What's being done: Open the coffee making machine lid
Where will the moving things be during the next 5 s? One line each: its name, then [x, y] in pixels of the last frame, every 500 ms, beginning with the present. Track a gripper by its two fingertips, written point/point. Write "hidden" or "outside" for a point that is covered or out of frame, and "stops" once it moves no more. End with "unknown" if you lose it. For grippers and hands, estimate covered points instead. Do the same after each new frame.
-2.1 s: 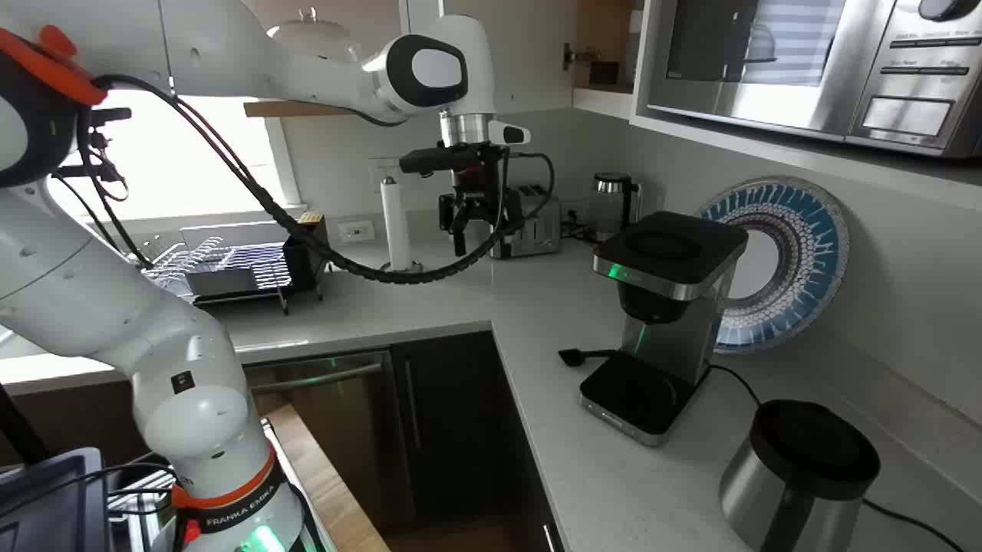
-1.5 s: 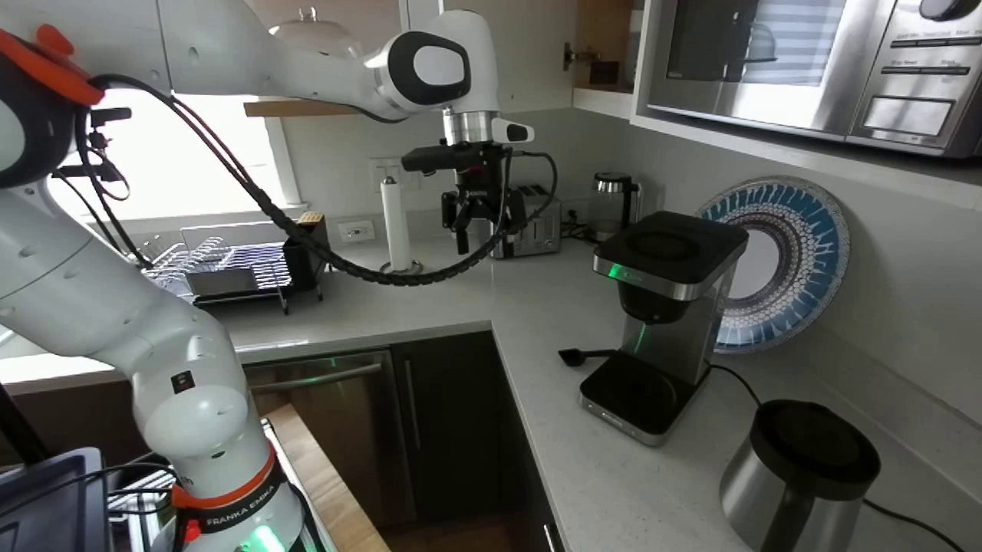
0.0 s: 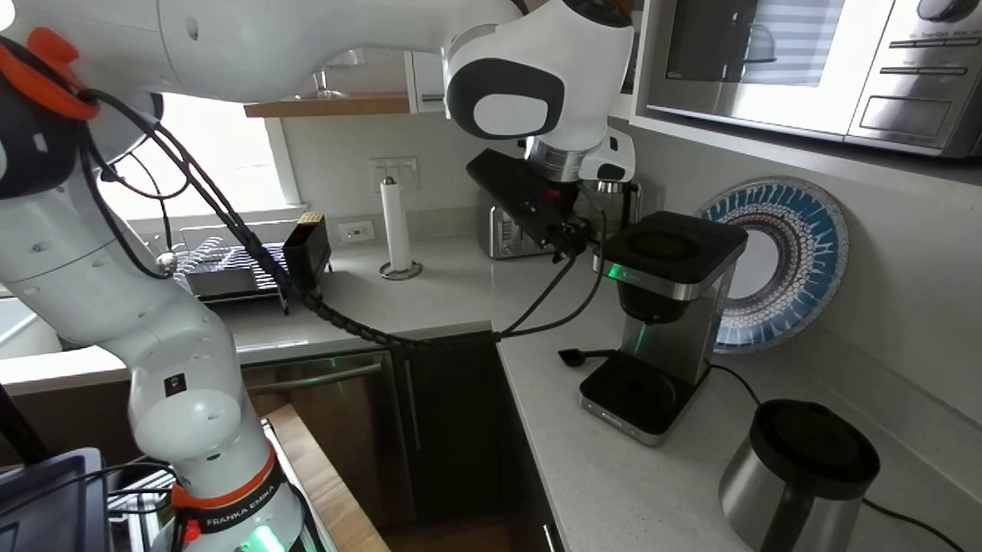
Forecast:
gripper: [557, 262]/[522, 227] [567, 271]/[537, 230] [587, 270]/[563, 225] [594, 262]/[573, 215] [604, 251]/[584, 204] [608, 254]/[592, 206] [613, 275]/[603, 224] [621, 277]/[615, 225] [627, 273]/[622, 220] [627, 271]/[623, 217] [634, 243]/[626, 188]

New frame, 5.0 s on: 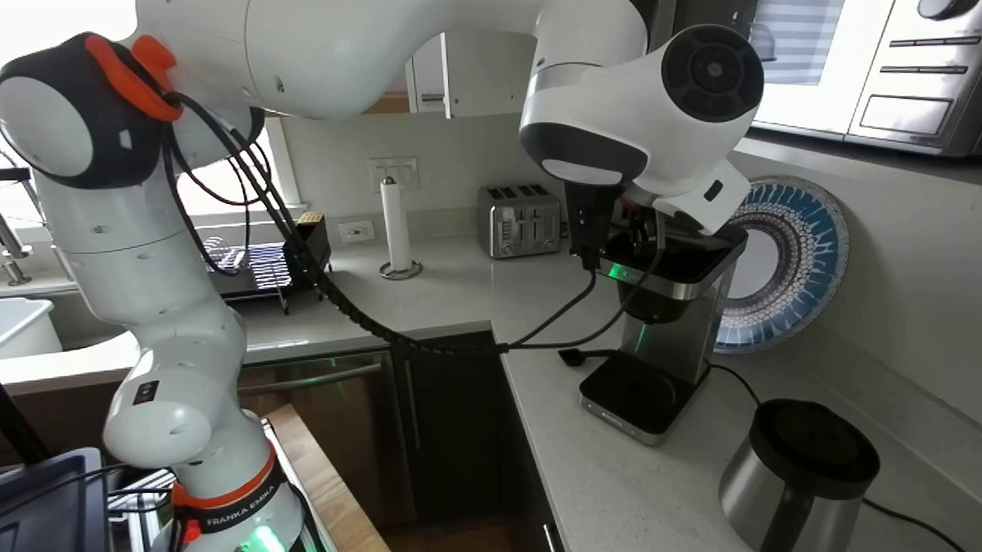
black coffee maker lid: [672, 236] [674, 220] [683, 201] [695, 187] [701, 182] [700, 183] [693, 190] [682, 205] [676, 224] [672, 238] [672, 243]
gripper: [634, 243]/[626, 188] [642, 222]/[628, 167] [652, 197]/[627, 146] [675, 171]/[639, 128] [677, 159]/[637, 120] [677, 165]/[636, 129] [667, 178]/[628, 139] [648, 201]/[614, 157] [628, 237]/[603, 189] [622, 258]/[602, 209] [606, 262]/[592, 209]

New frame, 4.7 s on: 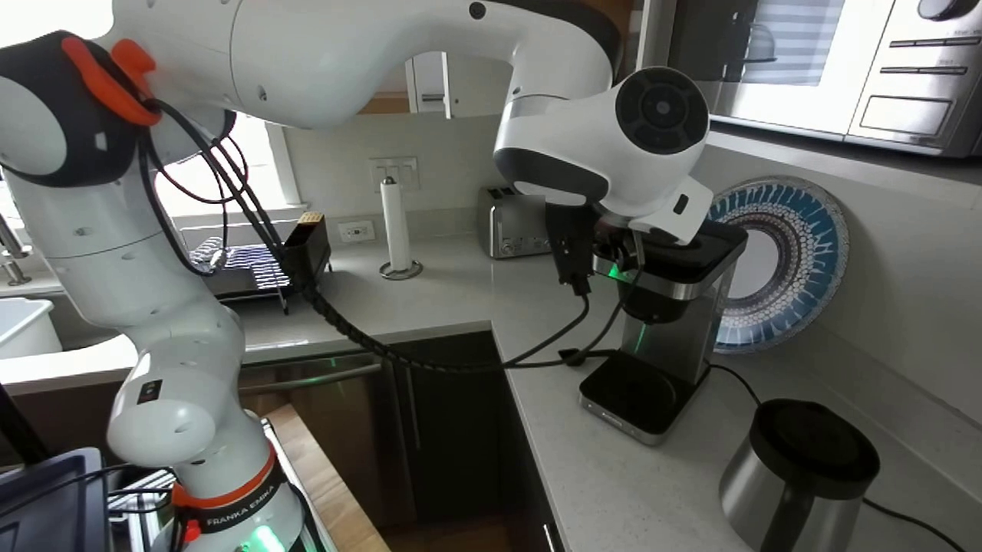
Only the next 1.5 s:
gripper: [615, 258]/[598, 208] [606, 265]/[593, 211] [589, 284]/[569, 234] [538, 240]/[511, 208]

